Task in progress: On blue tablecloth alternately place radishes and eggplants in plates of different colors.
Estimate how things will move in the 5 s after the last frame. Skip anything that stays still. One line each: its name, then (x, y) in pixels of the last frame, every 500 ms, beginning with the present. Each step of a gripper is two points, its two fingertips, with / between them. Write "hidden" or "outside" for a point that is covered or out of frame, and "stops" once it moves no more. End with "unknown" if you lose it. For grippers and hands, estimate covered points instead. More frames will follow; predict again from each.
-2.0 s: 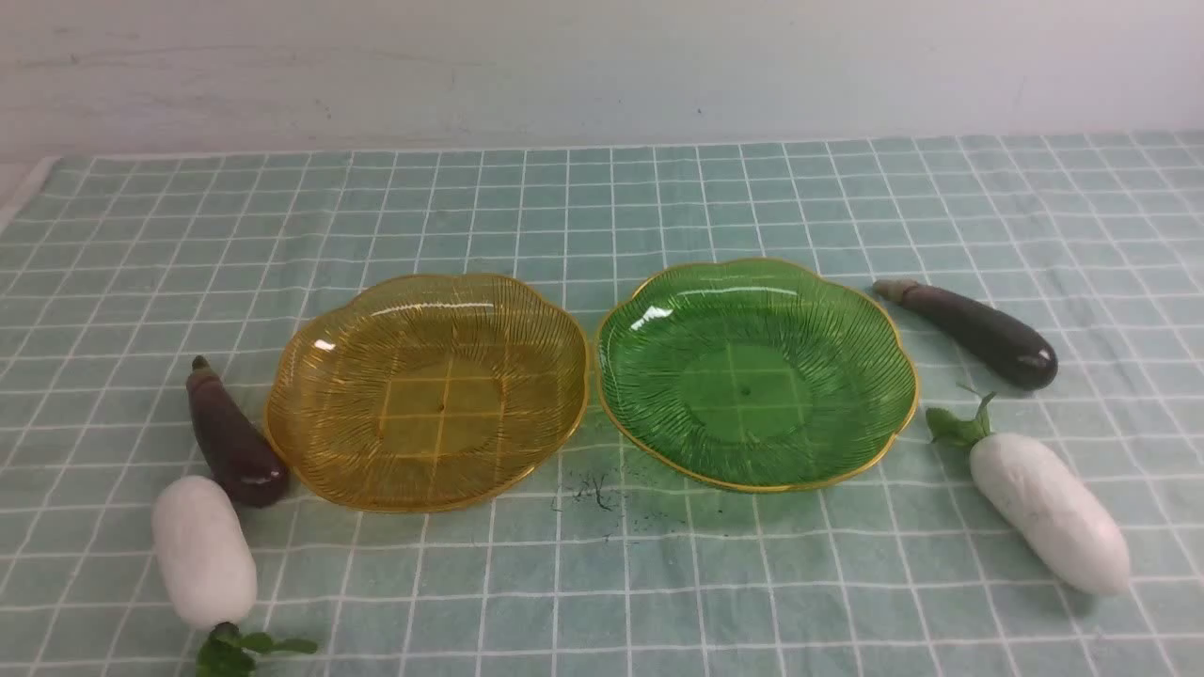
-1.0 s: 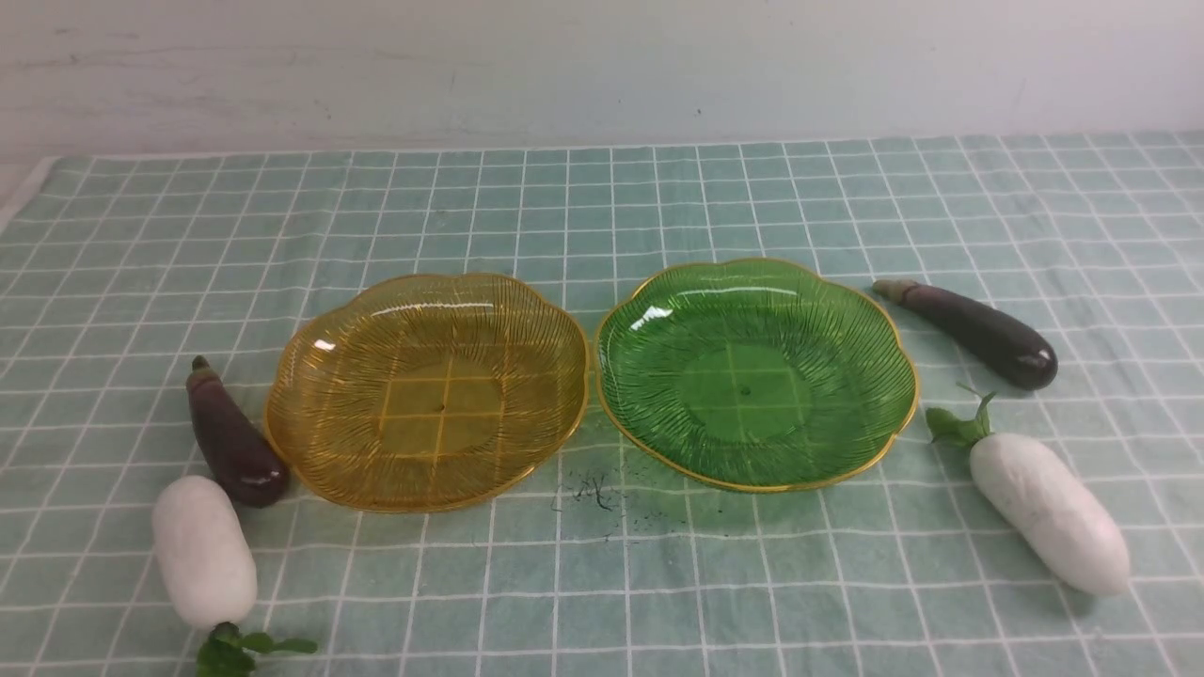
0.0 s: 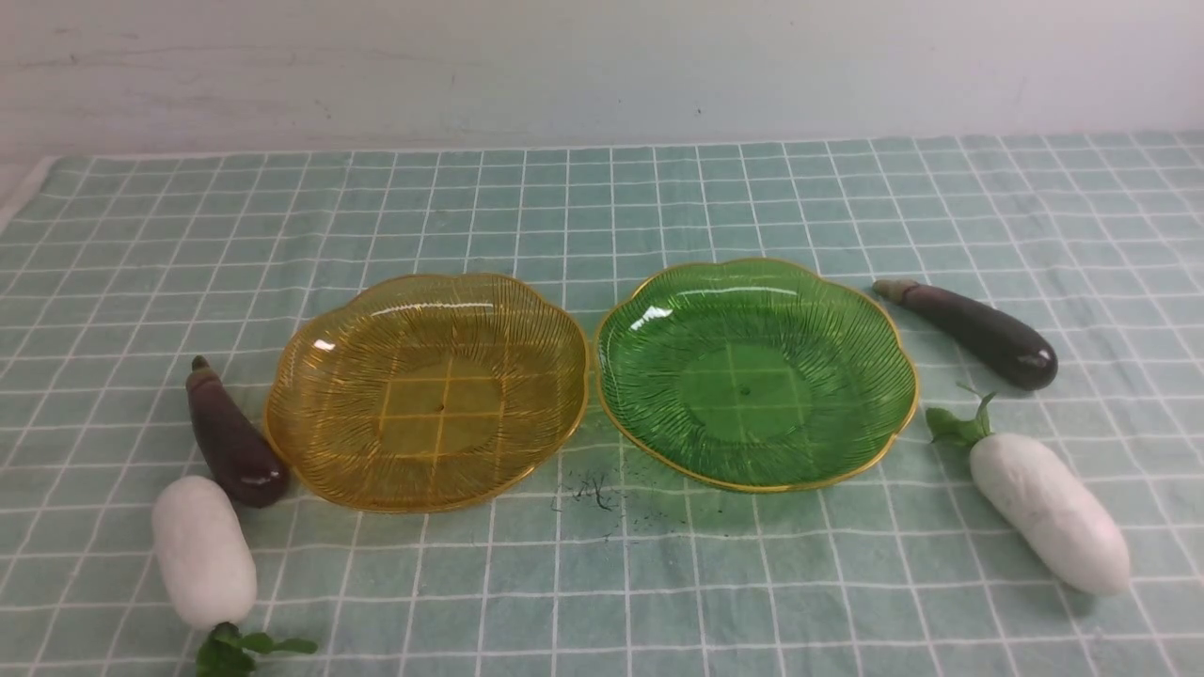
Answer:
white radish with green leaves: (1046, 510) (1046, 510) (1046, 510) (1046, 510) (1046, 510) (1046, 510) (1053, 502) (1019, 441) (845, 337) (789, 408) (758, 389)
robot's right gripper: outside outside (1167, 571)/(1167, 571) (1134, 627)/(1134, 627) (1135, 622)/(1144, 622) (1079, 511)/(1171, 493) (1031, 533)/(1112, 515) (1016, 462)/(1087, 454) (809, 347)/(870, 341) (778, 408)/(850, 400) (861, 311)/(910, 303)

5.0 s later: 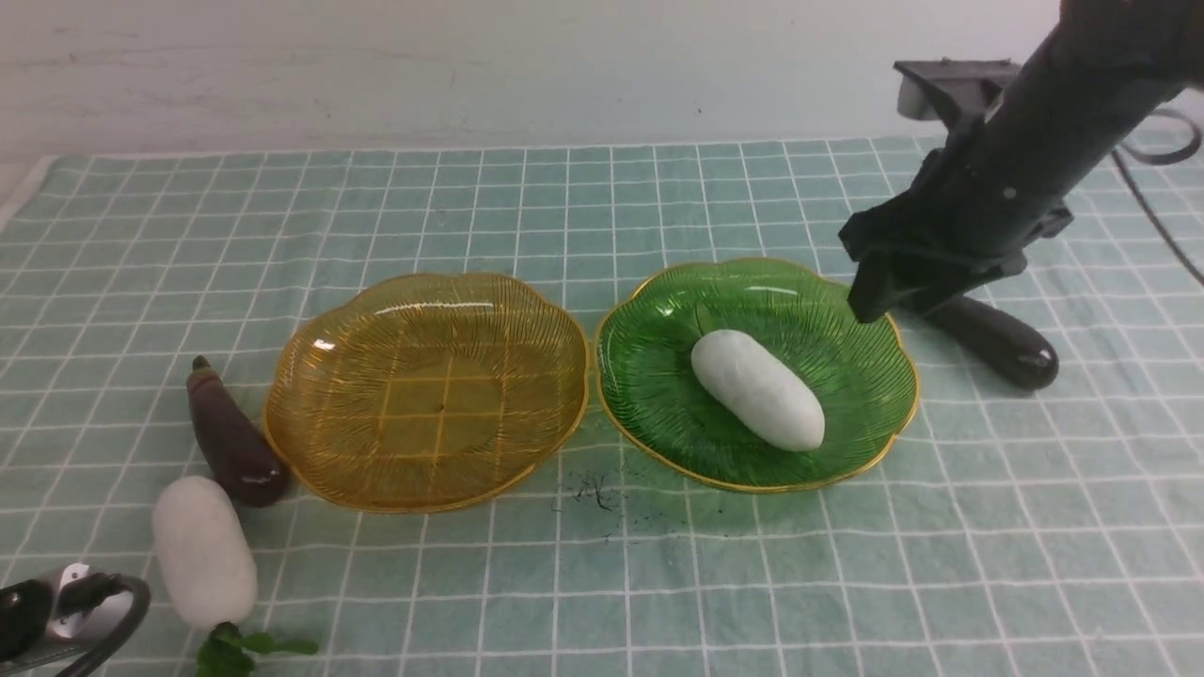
dark purple eggplant: (973, 331) (973, 331) (973, 331) (973, 331) (974, 330) (927, 320) (660, 282) (530, 297) (491, 347) stops
robot's left gripper: outside outside outside outside outside outside outside outside outside (130, 604)/(136, 602) (152, 560)/(234, 542)
robot's right gripper: (861, 311)/(910, 303) (1067, 343)/(1067, 343) (1073, 403)/(1073, 403) (1037, 339)/(1053, 335) (976, 341)/(1044, 311) (993, 351)/(1039, 330) (743, 207)/(789, 203) (475, 364)/(533, 340) (598, 320)/(626, 301) (889, 177)/(889, 177) (1141, 554)/(1141, 554)

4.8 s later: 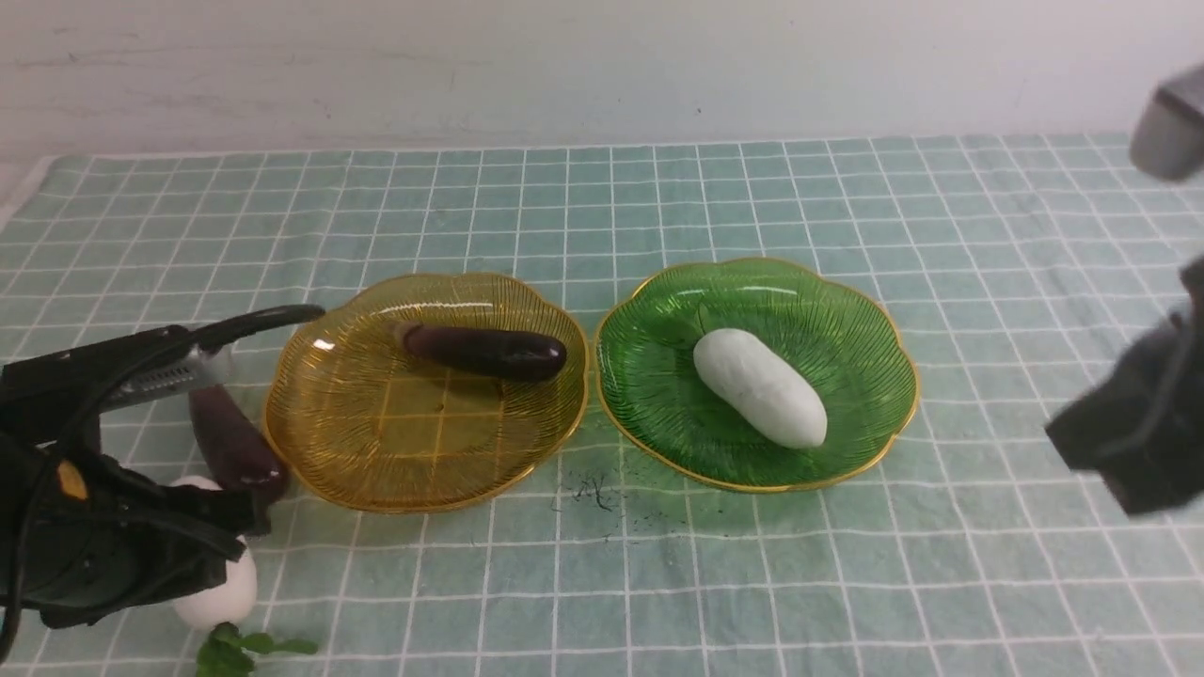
white radish with green leaves: (205, 557) (205, 557) (205, 557) (178, 569) (75, 564) (521, 350) (639, 352) (691, 355) stops
robot's left gripper: (167, 582)/(218, 569) (126, 560)/(226, 538) (117, 503)/(210, 466) (163, 608)/(251, 577) (31, 609)/(128, 586) (490, 407)/(555, 388) (663, 358)/(732, 338) (527, 228)/(563, 222) (175, 335)/(176, 335) (143, 409)/(196, 387) (186, 452)/(246, 425)
robot's right gripper: (1073, 442)/(1073, 442) (1177, 598)/(1177, 598) (1177, 598)/(1177, 598) (1171, 588)/(1171, 588) (1171, 588)/(1171, 588) (1195, 583)/(1195, 583) outside outside stops

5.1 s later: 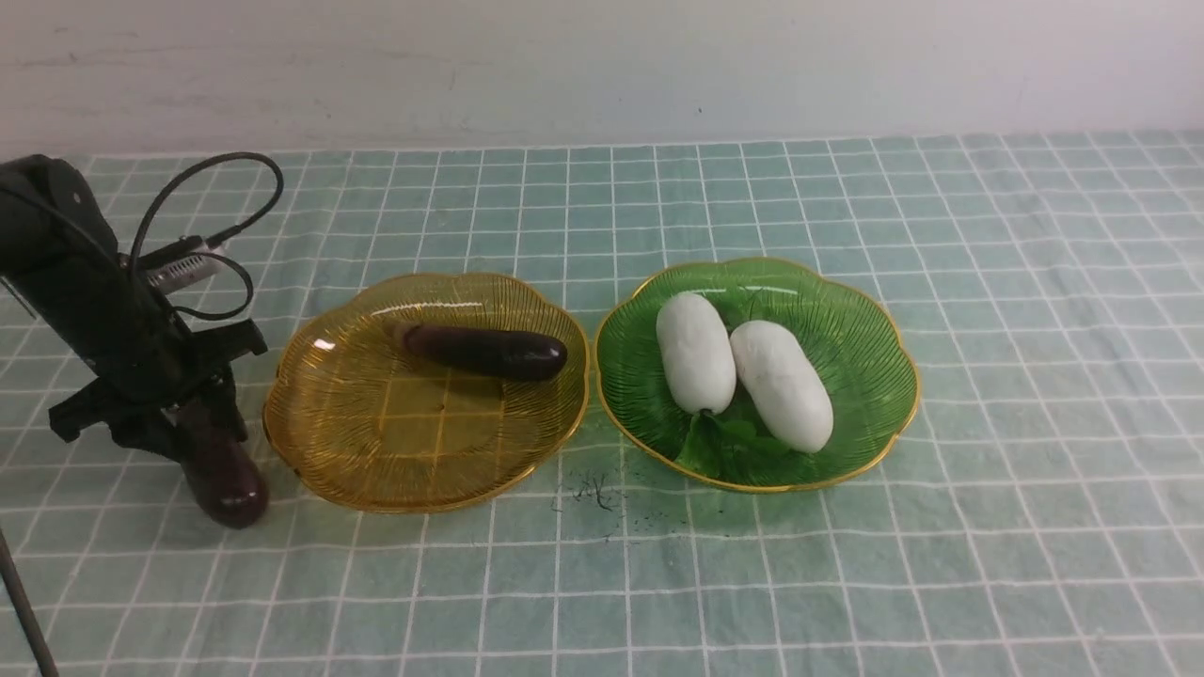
dark purple eggplant: (216, 455) (280, 441) (343, 428) (406, 414) stops
robot's left gripper: (195, 455)/(237, 435) (244, 301)/(283, 282) (388, 373)/(448, 349) (390, 272)/(418, 264) (393, 226)/(393, 226) (393, 226)/(393, 226) (388, 227)/(388, 227) (308, 109)/(308, 109) (60, 206)/(60, 206) outside outside

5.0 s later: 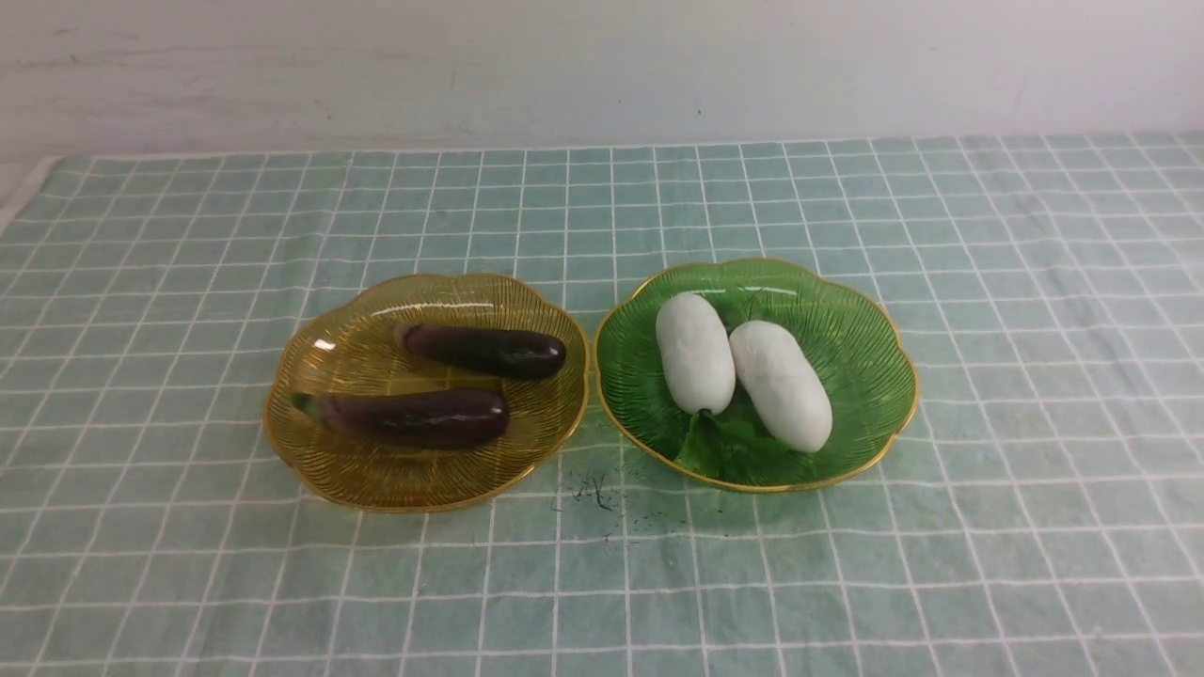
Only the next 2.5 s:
robot's left gripper: outside (11, 562)/(11, 562) (64, 649)/(64, 649) outside stops

